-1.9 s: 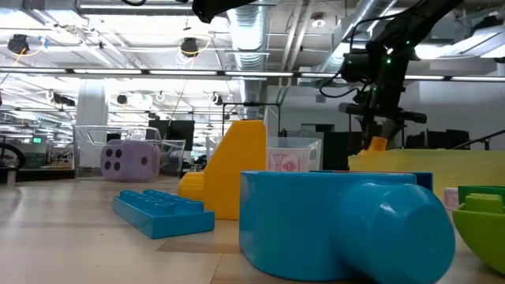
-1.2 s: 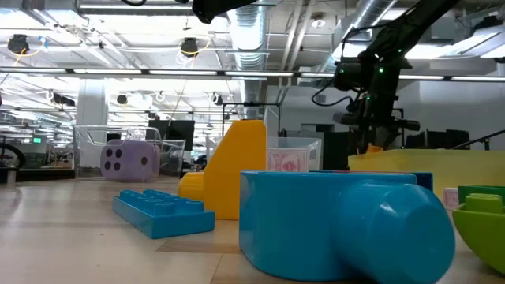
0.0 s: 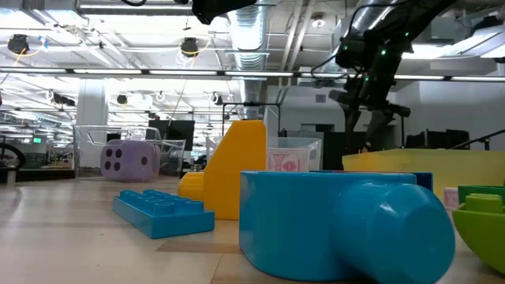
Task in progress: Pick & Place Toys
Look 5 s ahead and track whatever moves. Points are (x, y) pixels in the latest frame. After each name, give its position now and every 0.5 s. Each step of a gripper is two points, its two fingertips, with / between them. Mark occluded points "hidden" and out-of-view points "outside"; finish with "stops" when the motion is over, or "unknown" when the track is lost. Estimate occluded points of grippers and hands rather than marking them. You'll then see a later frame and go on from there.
robot's left gripper: outside outside outside outside outside outside (277, 2)/outside (282, 120)/(274, 105) (264, 138)/(254, 124) (261, 141)/(251, 127) (263, 155)/(258, 148)
robot's right gripper: (348, 137)/(366, 140) (342, 96)/(358, 101) (344, 53)/(354, 61) outside/(381, 13) outside outside outside stops

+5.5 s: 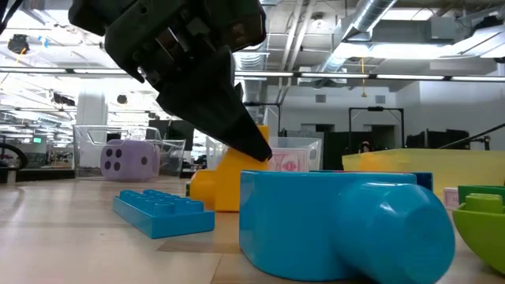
yellow sloped block: (236, 174) (290, 111) hidden hidden hidden hidden hidden hidden hidden hidden (403, 92)
robot's left gripper: (268, 153)/(267, 149) outside outside outside outside outside outside outside outside outside (239, 0)/outside
robot's right gripper: outside outside outside outside outside outside outside outside outside (388, 45)/(390, 46) (410, 83)/(418, 83)

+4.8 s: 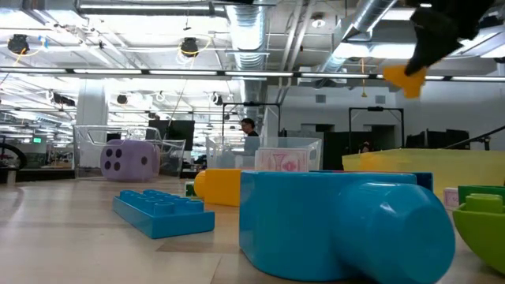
yellow sloped block: (406, 79) (399, 112) (392, 143) (387, 164) hidden hidden hidden hidden hidden hidden hidden
robot's left gripper: (254, 1)/outside (222, 15)/(222, 7) (202, 23)/(204, 14) (198, 22)/(199, 10) (199, 21)/(200, 9) (200, 17)/(202, 5) (204, 12)/outside (219, 7)/outside (258, 24)/(249, 12) (263, 152)/(242, 154) (239, 182)/(215, 187)
robot's right gripper: (406, 73)/(412, 72) (400, 98)/(410, 98) (388, 141)/(398, 140) (383, 164)/(392, 162) (372, 163)/(385, 161) (360, 114)/(375, 117) (368, 13)/(370, 32) outside outside outside outside

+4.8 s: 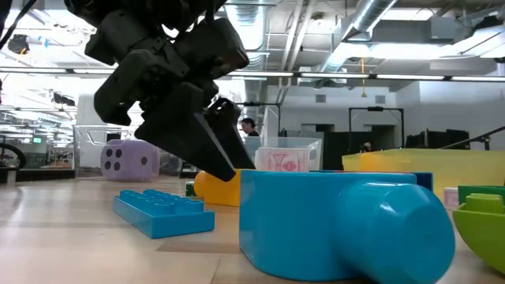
robot's left gripper: (252, 170)/(230, 172) (231, 191)/(207, 198) (226, 194)/(212, 197) (252, 154)/(245, 152) outside outside outside outside outside outside (312, 15)/outside

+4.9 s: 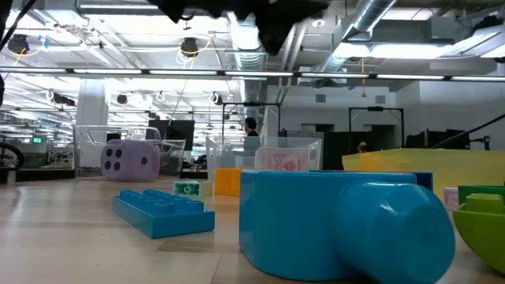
yellow single-stud block: hidden hidden (380, 103) (371, 133) (368, 143) (365, 155) hidden hidden hidden hidden hidden
robot's left gripper: outside (264, 18)/outside (240, 16)/outside (240, 13)/outside (242, 8)/outside (242, 8)/outside (242, 9)/outside (233, 23)/(225, 8) (262, 76)/(262, 69) (267, 149)/(264, 144) (252, 175)/(244, 174)
robot's right gripper: outside (379, 38)/(383, 37) (370, 101)/(379, 101) (360, 126)/(369, 126) (360, 137)/(369, 137) (357, 152)/(367, 151) (350, 143)/(365, 141) (344, 69)/(352, 76) (365, 16)/(366, 33) stops

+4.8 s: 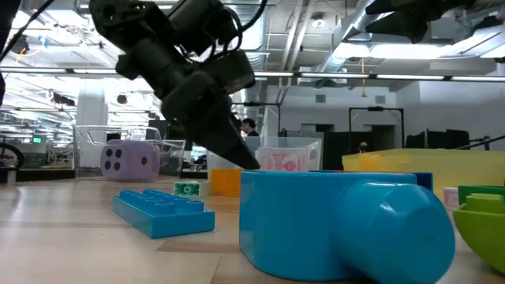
large orange block: (234, 182) (227, 184) (221, 186) (216, 187) (218, 184) (212, 188) (215, 188) (222, 179) (258, 133) (287, 87) (298, 59)
green and white alphabet block: (193, 189) (184, 190) (176, 190) (169, 191) stops
robot's left gripper: (257, 170)/(253, 168) (245, 172)/(229, 167) (251, 155)/(225, 162) (244, 169)/(203, 181) (239, 175)/(201, 181) (248, 163)/(208, 173) (233, 185)/(192, 187) (233, 184)/(199, 184) (236, 180)/(214, 176) (291, 105)/(280, 68) (301, 69)/(289, 16)
robot's right gripper: (367, 14)/(367, 30) (367, 14)/(367, 30) (367, 12)/(366, 29) (368, 10)/(366, 27) (368, 11)/(366, 29) (369, 10)/(367, 28) (370, 11)/(367, 29) (370, 11)/(367, 29) (372, 7)/(366, 25) outside outside

